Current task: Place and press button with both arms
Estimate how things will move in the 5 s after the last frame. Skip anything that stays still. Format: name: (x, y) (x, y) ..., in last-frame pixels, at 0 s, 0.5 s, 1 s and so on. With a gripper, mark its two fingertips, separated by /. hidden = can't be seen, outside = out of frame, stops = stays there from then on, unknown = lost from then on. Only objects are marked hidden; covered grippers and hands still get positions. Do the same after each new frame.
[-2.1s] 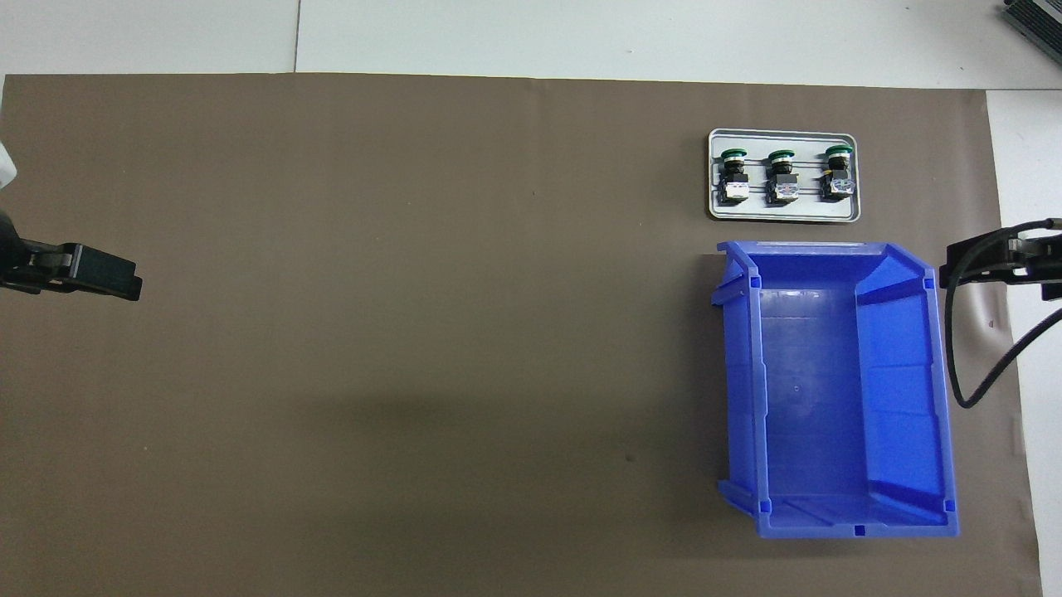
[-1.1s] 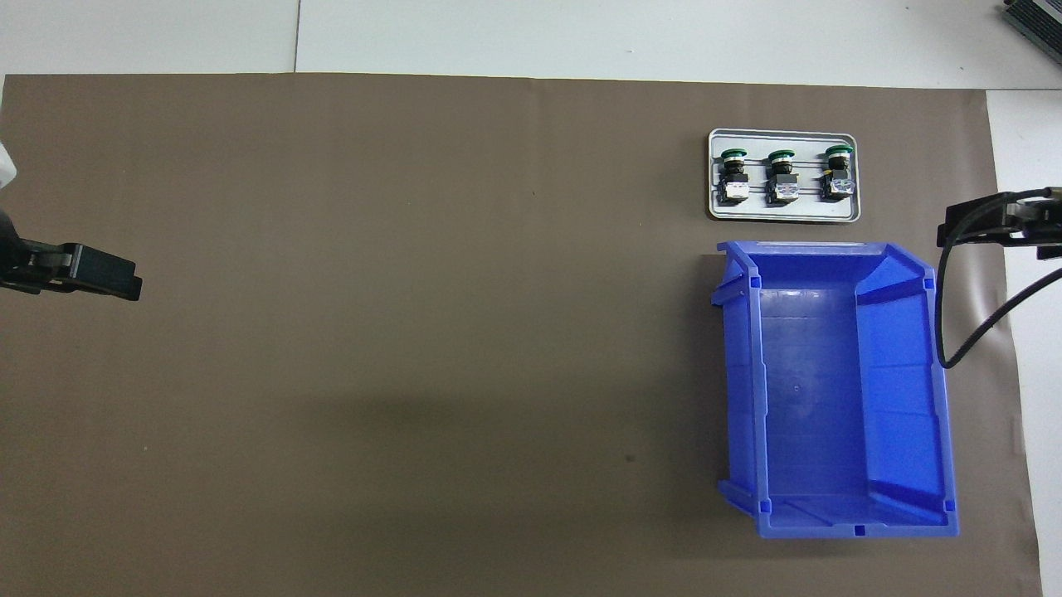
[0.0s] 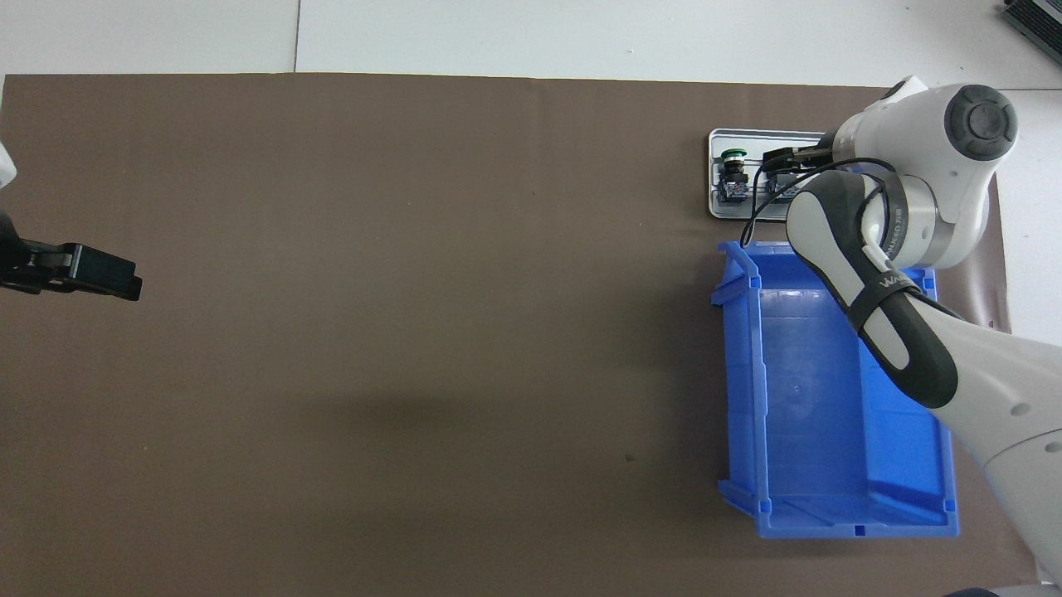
green push button: (782, 177) (782, 177) (794, 167) (812, 151) (780, 144) (659, 156) hidden (441, 313) stops
robot's right gripper: (826, 164)/(769, 166) (814, 173)/(760, 174) (796, 182)/(772, 183) (815, 159)/(789, 157) (796, 145)/(772, 124) (606, 210)/(599, 180) (468, 289)/(468, 262) (436, 307)/(434, 281) (434, 334)/(431, 309) (438, 332)/(432, 284) (519, 242)/(499, 173)

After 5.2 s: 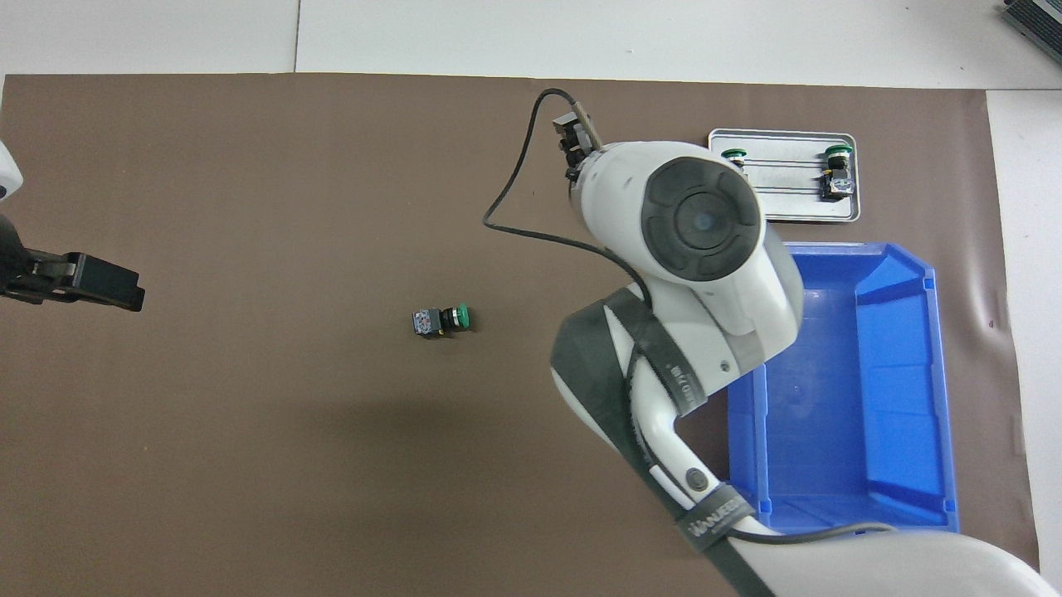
robot's left gripper: (131, 298)/(38, 293) (156, 296)/(62, 284) (224, 288)/(145, 245) (322, 254)/(264, 198) (397, 261)/(363, 202) (437, 306)/(416, 250) (465, 336)/(451, 282) (469, 339)/(458, 287) (464, 322)/(458, 298) (477, 291)/(469, 266) (457, 276)/(448, 252)
robot's right gripper: (599, 216)/(572, 146) (855, 197)/(784, 162) (1025, 252)/(930, 231) (1049, 288)/(951, 277) (1041, 276)/(944, 266) (1039, 286)/(942, 277) (1032, 291)/(937, 277) (1034, 294)/(938, 277) (1033, 295)/(938, 278) (1031, 296)/(936, 279) (1018, 296)/(925, 287)

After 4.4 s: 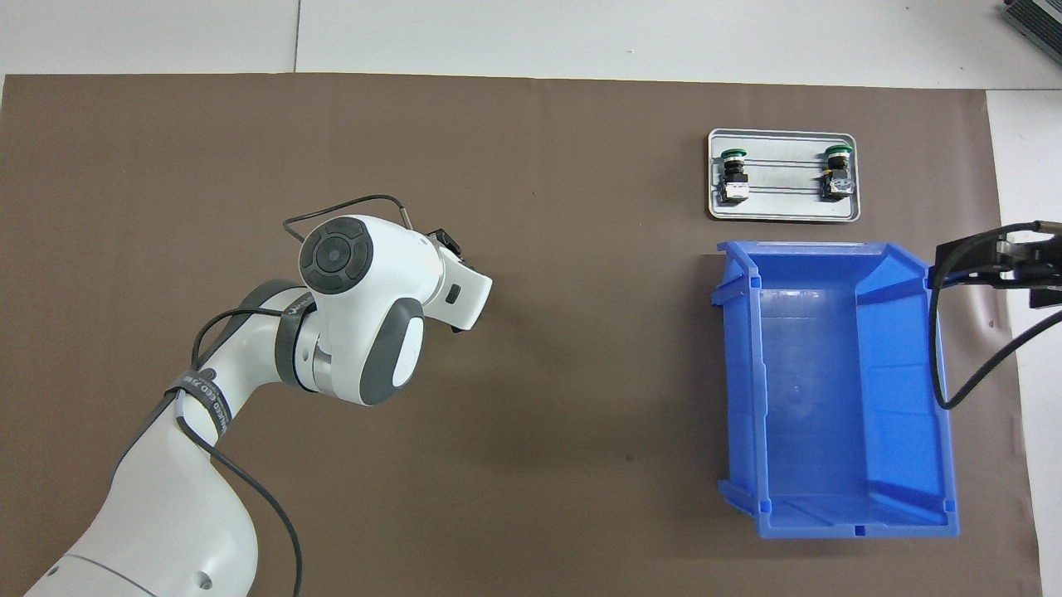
green push button: hidden hidden (434, 269) (433, 300) (408, 336) (405, 374) (405, 386) (404, 393) stops
robot's left gripper: (475, 296)/(467, 272) (460, 278)/(451, 254) (446, 271)/(438, 247) (442, 306)/(434, 281) (418, 340)/(410, 315) (417, 380)/(409, 354) (417, 392)/(408, 366) (417, 397)/(408, 369) (377, 416)/(363, 365) (347, 422)/(340, 372) (299, 392)/(297, 347)
robot's right gripper: (1031, 296)/(936, 279) (1022, 298)/(928, 288) (1009, 293)/(917, 284) (1020, 293)/(926, 284) (1020, 293)/(926, 285) (1018, 295)/(924, 287) (1018, 295)/(924, 287) (1018, 295)/(924, 287) (1003, 298)/(913, 286) (1002, 298)/(911, 286) (1016, 294)/(922, 282)

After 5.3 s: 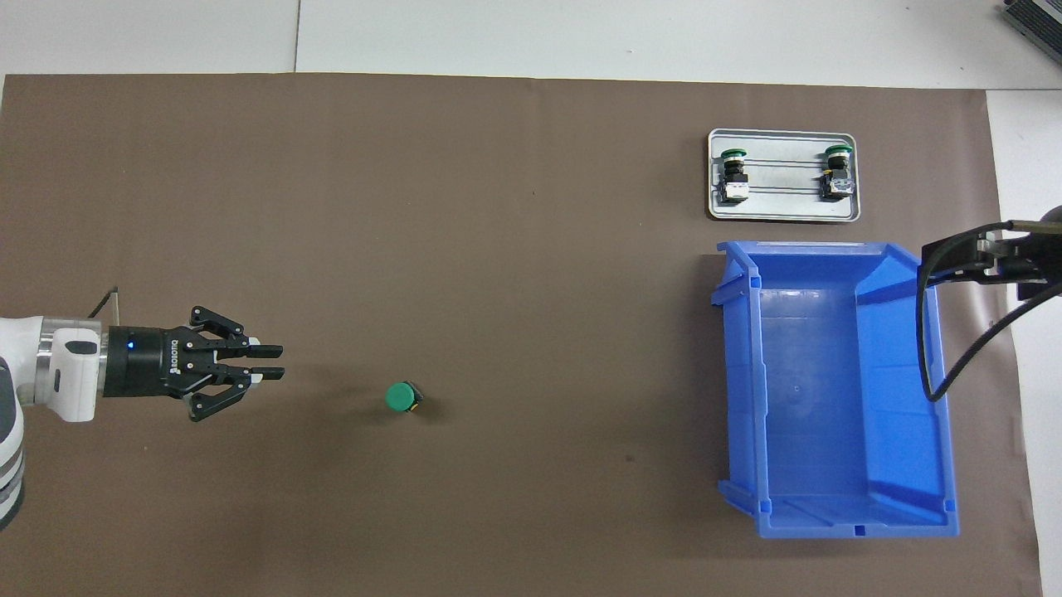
robot's left gripper: (278, 371)/(276, 350) (272, 354)/(272, 354) (301, 332)/(301, 332) (360, 355)/(359, 355) (396, 378)/(395, 377) (397, 387)/(397, 387) (397, 384)/(397, 384) (358, 344)/(323, 336) (257, 292)/(180, 283) (178, 282)/(88, 274) (173, 271)/(82, 263)
robot's right gripper: (1020, 288)/(926, 277) (1021, 286)/(926, 275) (1023, 287)/(928, 275) (1023, 286)/(928, 275) (1023, 286)/(928, 275) (1023, 286)/(928, 275) (1023, 286)/(928, 275) (1023, 286)/(928, 275) (1023, 286)/(928, 275) (876, 289)/(785, 274) (546, 331)/(464, 321)

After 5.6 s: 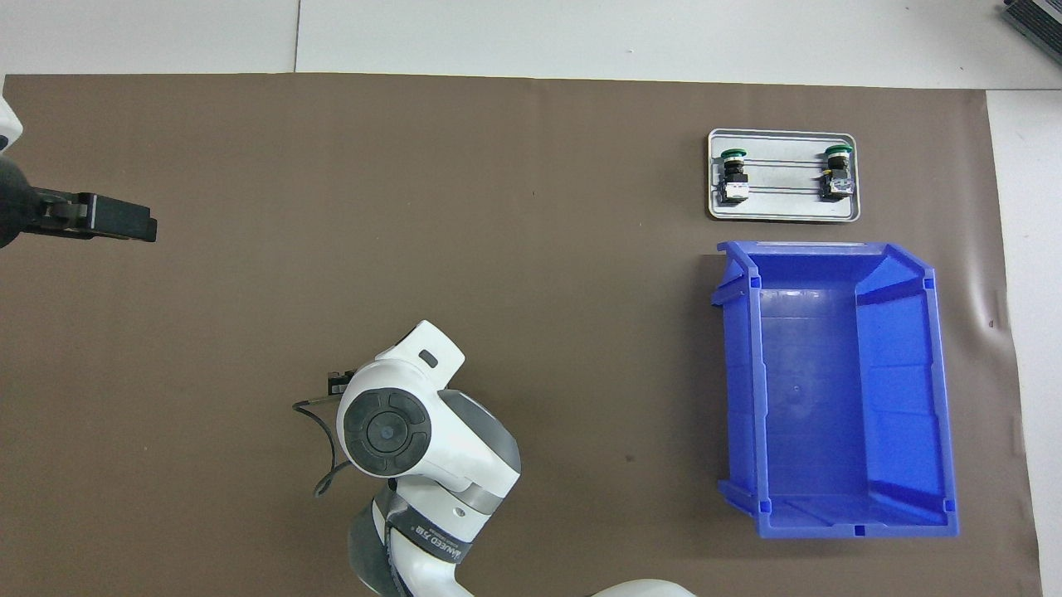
green push button: hidden hidden hidden hidden hidden hidden hidden hidden (835, 289) (826, 306) (813, 329)
robot's left gripper: (145, 228)/(51, 224) (159, 257)/(65, 250) (155, 288)/(62, 282) (153, 302)/(60, 296) (145, 304)/(52, 297) (139, 295)/(44, 288) (132, 271)/(37, 265) stops
robot's right gripper: (423, 371)/(359, 374) (428, 389)/(368, 401) (427, 384)/(381, 397) (420, 377)/(395, 383) (459, 302)/(431, 304) (651, 199)/(622, 198) (794, 166)/(768, 170) (811, 179)/(786, 185) (830, 257)/(803, 262) (830, 320)/(806, 324) (816, 328)/(793, 331)

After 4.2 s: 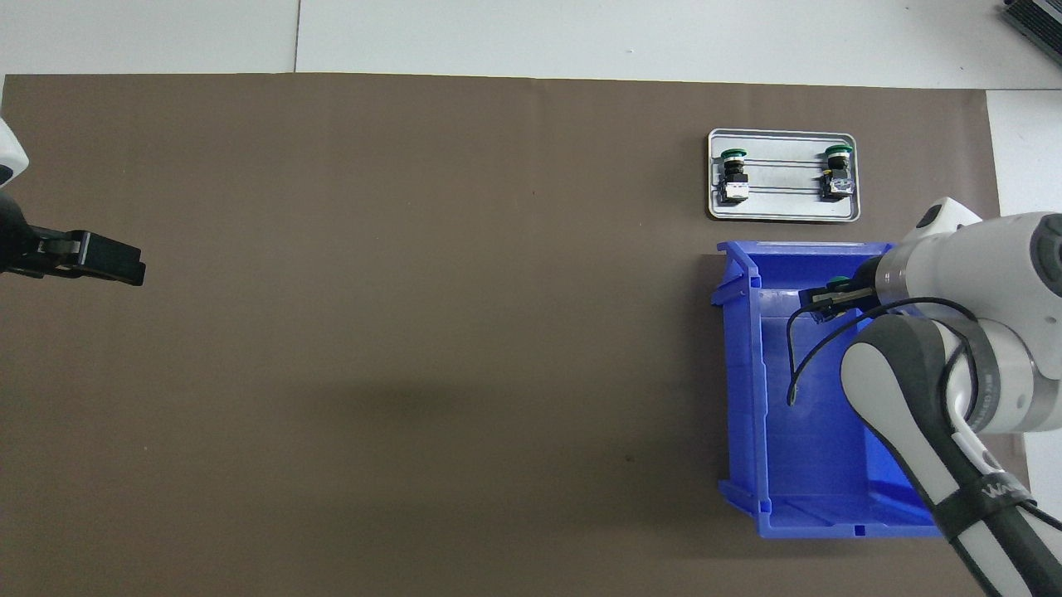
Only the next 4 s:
green push button: (835, 289) (820, 318) (811, 330) stops
robot's right gripper: (834, 297)/(809, 301) (824, 323)/(799, 326) (826, 320)/(788, 325) (905, 266)/(836, 272) (1021, 250)/(933, 243) (1055, 294)/(961, 273) (1053, 311)/(956, 293) (1053, 292)/(954, 282) outside/(963, 271)

